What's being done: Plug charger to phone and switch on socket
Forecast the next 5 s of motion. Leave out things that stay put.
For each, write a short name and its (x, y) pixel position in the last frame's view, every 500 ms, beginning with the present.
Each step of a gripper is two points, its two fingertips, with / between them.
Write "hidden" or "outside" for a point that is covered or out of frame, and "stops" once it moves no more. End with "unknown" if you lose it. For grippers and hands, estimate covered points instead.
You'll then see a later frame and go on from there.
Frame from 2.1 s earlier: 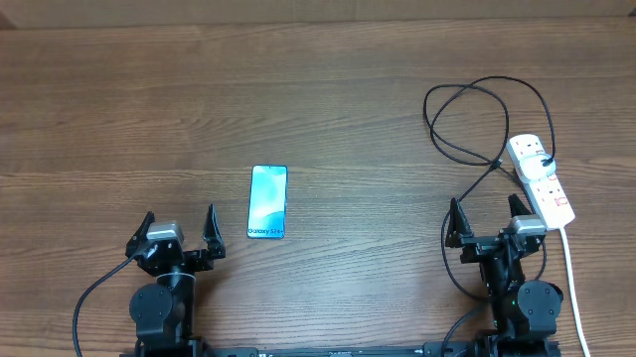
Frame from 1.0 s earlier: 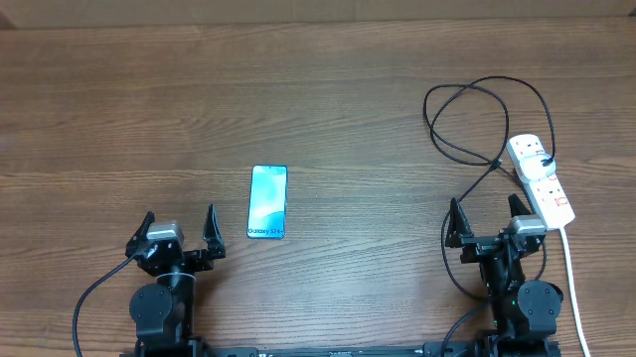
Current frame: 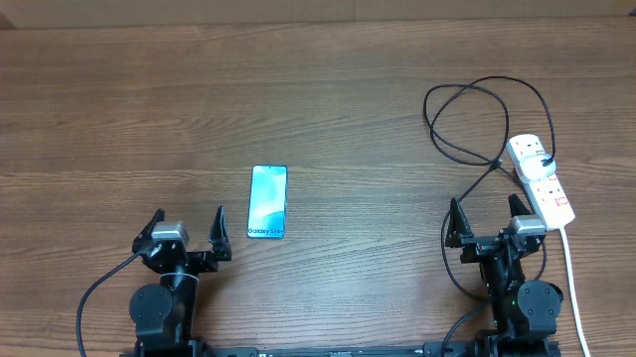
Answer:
robot's left gripper: (167, 211)/(219, 210) (162, 201)/(219, 204) (181, 161)/(233, 165) (243, 150)/(294, 162) (251, 170)/(298, 179) (248, 192)/(293, 197) (238, 194)/(283, 196) (246, 201)/(290, 203) (245, 210)/(289, 210) (249, 209)/(283, 210) (252, 209)/(280, 210)

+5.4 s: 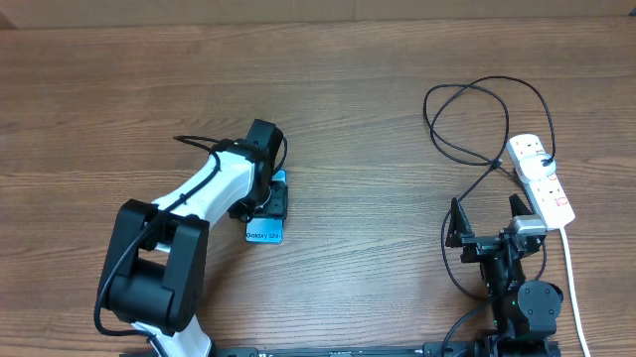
blue-screen Galaxy phone: (266, 206) (269, 196) (269, 192) (276, 176) (291, 170) (308, 168) (331, 163) (333, 156) (334, 147) (335, 140) (335, 138)
robot's left gripper: (252, 214)/(279, 214) (254, 203)/(283, 203) (254, 201)/(282, 201) (260, 183)/(289, 182) (272, 177)/(301, 175) (296, 176)/(323, 169) (322, 175)/(345, 161) (322, 169)/(342, 152) (324, 159)/(343, 140) (325, 153)/(343, 133) (325, 153)/(343, 133)
robot's right gripper: (456, 200)/(510, 196) (456, 200)/(510, 196) (456, 200)/(510, 196) (456, 200)/(510, 196) (456, 200)/(510, 196) (456, 200)/(510, 196) (456, 200)/(510, 196) (456, 200)/(510, 196) (415, 226)/(439, 212) (405, 244)/(416, 228) (404, 227)/(421, 224)

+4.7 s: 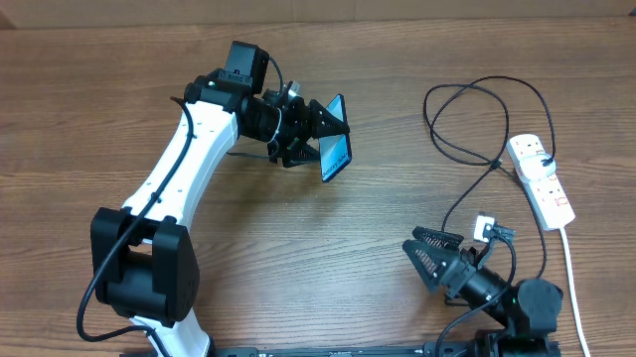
blue-screen Galaxy phone: (335, 138) (335, 138) (335, 138) (334, 135) (334, 135) (335, 134) (335, 134) (335, 132) (337, 137) (341, 143) (333, 162)
robot's left gripper: (325, 153)/(343, 133) (325, 153)/(343, 133) (325, 153)/(343, 133) (325, 151)/(343, 131) (323, 150)/(342, 131) (323, 150)/(342, 130) (325, 149)/(343, 129) (325, 149)/(345, 130) (323, 149)/(344, 128) (297, 138)/(327, 107) (239, 143)/(278, 115)
robot's right gripper: (404, 243)/(415, 229) (404, 214)/(425, 210) (364, 205)/(394, 198) (334, 170)/(370, 167) (330, 162)/(363, 159) (324, 142)/(349, 143) (329, 143)/(345, 145) (337, 145)/(341, 145) (341, 145)/(341, 145) (340, 155)/(340, 155) (351, 166)/(351, 166)

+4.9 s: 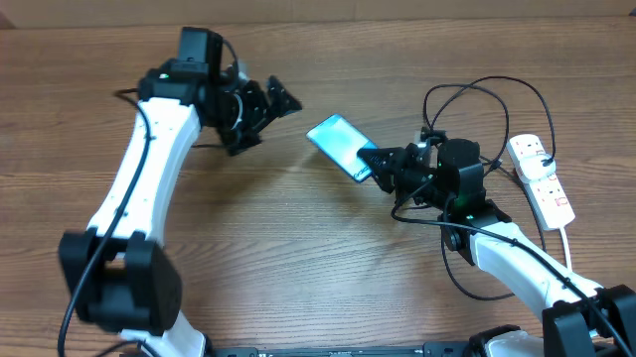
blue-screen Galaxy phone: (343, 148) (305, 203) (300, 193) (298, 181) (289, 179) (280, 183) (274, 180) (271, 179) (271, 178) (277, 178) (287, 183)
robot's left gripper: (264, 137)/(298, 108) (175, 173)/(227, 144) (169, 236)/(215, 200) (267, 217)/(283, 180) (277, 204)/(283, 166) (276, 189)/(277, 176) (274, 184)/(275, 174) (274, 178)/(274, 178) (263, 177)/(263, 177) (279, 180)/(279, 180) (286, 179)/(286, 179)
robot's right gripper: (361, 155)/(361, 155) (324, 209)/(324, 209) (321, 196)/(321, 196) (319, 187)/(319, 187) (304, 185)/(304, 185) (299, 189)/(299, 189) (297, 187)/(297, 187) (294, 186)/(294, 186) (304, 187)/(309, 206) (366, 162)/(400, 183) (451, 159)/(478, 182)

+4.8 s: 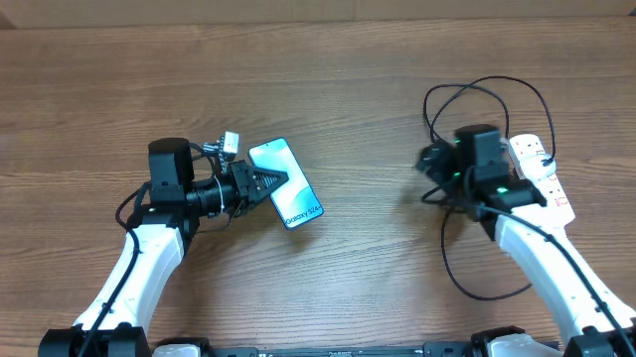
blue-screen Galaxy phone: (286, 183) (287, 182) (287, 183) (287, 183) (287, 183) (287, 184) (288, 184) (288, 184) (289, 161) (287, 147) (279, 146)
black charger cable: (492, 167) (492, 167) (491, 167) (487, 168) (485, 172) (485, 171) (484, 171) (481, 172) (471, 178) (461, 178) (456, 178)
robot's left gripper: (285, 179)/(285, 179) (286, 179)/(286, 179) (286, 180)/(286, 180) (287, 180)/(287, 180) (287, 180)/(287, 180) (287, 180)/(287, 180) (287, 181)/(287, 181) (287, 181)/(287, 180) (291, 159)/(291, 159) (287, 145)/(287, 145) (266, 136)/(266, 136)
robot's right gripper: (433, 155)/(463, 180) (464, 176)/(486, 194) (465, 189)/(470, 193) (442, 213)/(442, 213) (424, 197)/(454, 216) (445, 182)/(473, 199) (453, 182)/(461, 187) (422, 181)/(422, 181) (378, 207)/(378, 207) (341, 211)/(341, 211) (315, 209)/(315, 209)

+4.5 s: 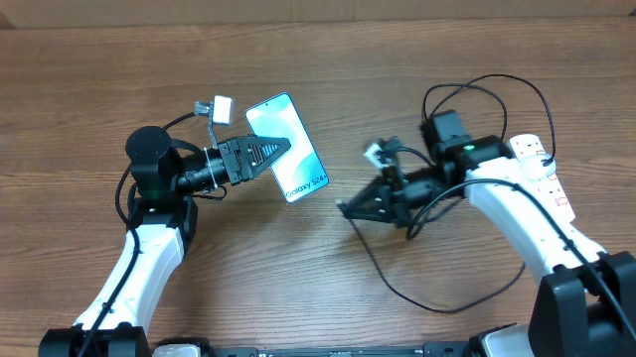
blue-screen Galaxy phone: (287, 147) (279, 146) (271, 146) (270, 148) (279, 147) (294, 143) (300, 141) (300, 141) (300, 139) (300, 133) (299, 132)
black charger cable: (461, 178) (456, 178) (451, 178) (453, 180) (456, 182) (458, 182) (456, 181) (451, 180) (447, 178) stops
robot's left gripper: (287, 145)/(287, 145) (266, 136)/(266, 136) (269, 144)/(269, 144) (269, 146)/(269, 146) (273, 147)/(273, 147) (300, 131)/(300, 131) (301, 144)/(301, 144) (301, 139)/(301, 138) (301, 136)/(301, 136) (301, 131)/(301, 131) (301, 131)/(301, 131)
robot's right gripper: (341, 211)/(341, 211) (315, 209)/(315, 209) (312, 206)/(312, 206) (315, 212)/(315, 212) (452, 154)/(452, 154) (389, 175)/(389, 175) (337, 217)/(337, 217) (325, 209)/(325, 209) (319, 199)/(319, 199) (319, 198)/(319, 198) (318, 194)/(318, 194)

